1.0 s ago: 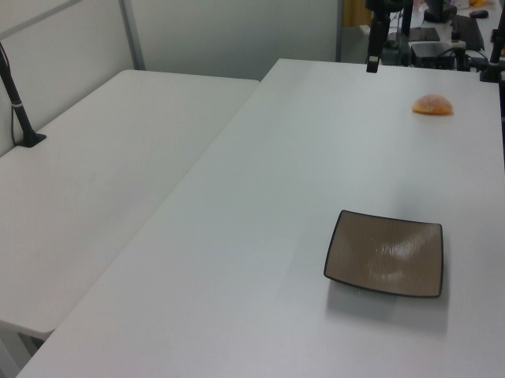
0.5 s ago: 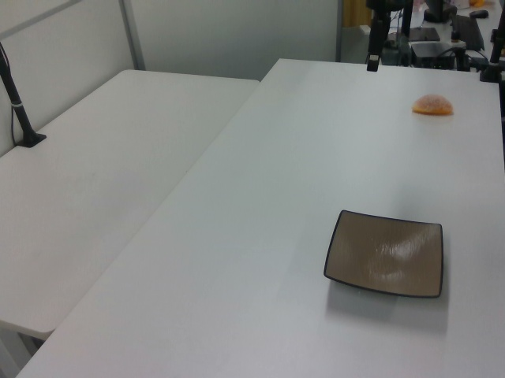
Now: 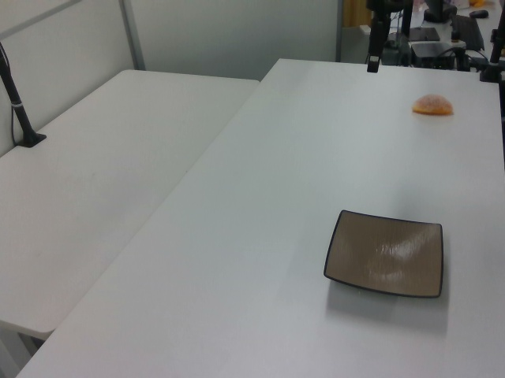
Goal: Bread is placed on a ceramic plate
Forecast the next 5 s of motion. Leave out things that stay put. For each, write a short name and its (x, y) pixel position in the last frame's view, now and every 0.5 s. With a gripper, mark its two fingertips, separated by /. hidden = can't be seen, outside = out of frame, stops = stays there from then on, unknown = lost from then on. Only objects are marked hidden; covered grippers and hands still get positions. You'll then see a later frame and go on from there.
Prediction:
sugared bread roll: (432, 106) (432, 106) (432, 106) (432, 106) (432, 106) (432, 106) (432, 106) (432, 106) (432, 106) (432, 105) (427, 81)
gripper: (376, 59)/(372, 73) (383, 52)/(376, 64) (400, 43)/(391, 54) (426, 22)/(420, 35) (426, 45)/(419, 59) (427, 80)/(421, 95) (431, 89)/(430, 105) (434, 97)/(436, 113) (434, 103)/(435, 112) (434, 106)/(435, 110) (430, 85)/(430, 88)

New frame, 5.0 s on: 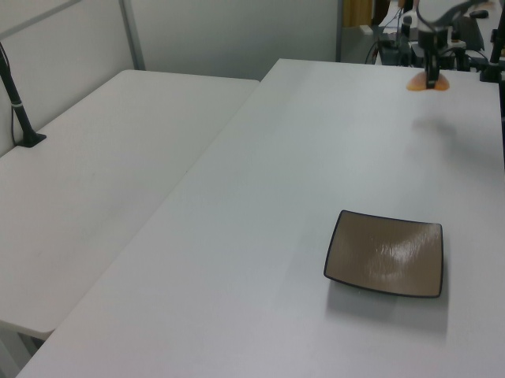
sugared bread roll: (428, 82) (412, 63) (396, 86) (392, 136) (387, 199) (378, 248) (376, 257) stops
gripper: (430, 87)/(431, 90) (414, 67)/(415, 69) (396, 87)/(397, 91) (392, 134)/(394, 140) (389, 201)/(390, 209) (380, 251)/(381, 260) (378, 254)/(379, 270) (376, 241)/(378, 275) (373, 214)/(372, 247) (382, 117)/(371, 143) (398, 66)/(383, 81)

